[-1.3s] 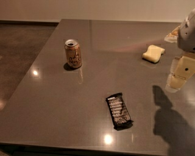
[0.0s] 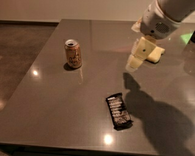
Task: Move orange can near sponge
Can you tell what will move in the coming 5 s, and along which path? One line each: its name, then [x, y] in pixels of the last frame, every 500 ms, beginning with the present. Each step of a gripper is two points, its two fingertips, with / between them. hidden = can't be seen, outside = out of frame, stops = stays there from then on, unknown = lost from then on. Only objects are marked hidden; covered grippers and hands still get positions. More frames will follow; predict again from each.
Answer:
orange soda can: [73, 54] [73, 54] [73, 54] [73, 54] [73, 54] [73, 54] [73, 54] [75, 53] [86, 49] [101, 46] [114, 47]
robot gripper with beige fingers: [129, 70]/[133, 29] [110, 66]/[117, 29] [90, 63]/[100, 29] [79, 63]/[90, 31] [73, 63]/[83, 34] [68, 62]/[79, 36] [69, 60]/[76, 41] [73, 56]/[77, 43] [85, 51]/[88, 41] [100, 49]/[103, 38] [113, 49]/[116, 38]

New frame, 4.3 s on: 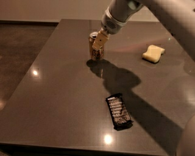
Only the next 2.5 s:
orange soda can: [97, 46] [110, 47] [122, 47] [132, 48] [133, 49] [133, 50]
robot gripper with beige fingers: [95, 48]/[99, 38] [108, 49]/[111, 38] [121, 49]/[124, 38] [130, 50]/[133, 39] [131, 51]/[134, 40] [127, 54]/[134, 38]

